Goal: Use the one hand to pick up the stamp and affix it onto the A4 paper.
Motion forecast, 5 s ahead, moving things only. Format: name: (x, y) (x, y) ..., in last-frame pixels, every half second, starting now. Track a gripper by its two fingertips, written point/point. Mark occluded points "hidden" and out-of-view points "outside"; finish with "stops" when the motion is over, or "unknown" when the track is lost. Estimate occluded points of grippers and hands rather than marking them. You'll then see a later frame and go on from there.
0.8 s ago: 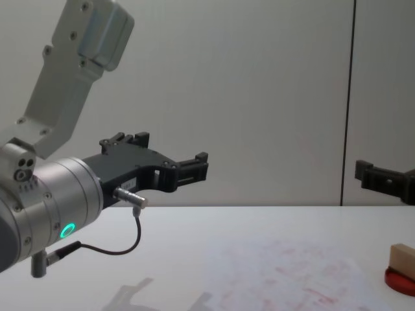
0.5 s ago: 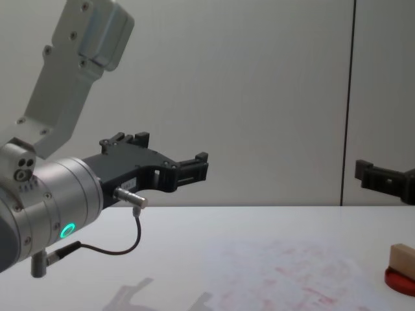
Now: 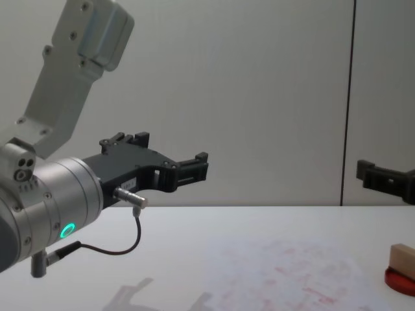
wooden block stamp: (408, 263) (408, 263) (408, 263) (408, 263) (408, 263) (408, 263) (408, 258) (380, 251) (333, 244) (286, 237) (273, 254)
right gripper: (361, 170)/(414, 162) (382, 197)/(414, 189) (389, 221)/(414, 213) (387, 242)/(414, 233) (384, 261)/(414, 252) (389, 264)/(414, 256) (395, 258)/(414, 253) (368, 250)/(386, 246) (322, 243)/(339, 239) (276, 237)/(292, 232) (263, 254)/(279, 249)

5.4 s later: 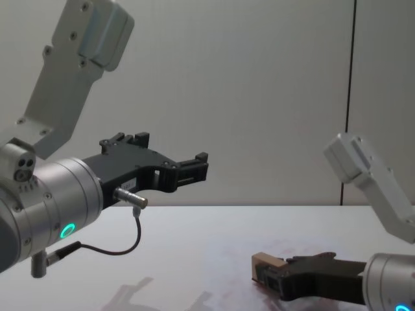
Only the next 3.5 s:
wooden block stamp: (268, 272) (272, 271) (275, 269) (313, 240) (351, 211) (379, 227) (407, 243) (414, 253)
right gripper: (259, 272)/(276, 267) (262, 271)/(279, 266) (265, 269)/(281, 264) (302, 239)/(319, 236) (340, 210)/(357, 207) (370, 226)/(383, 223) (399, 242)/(410, 238) (407, 253)/(414, 249)

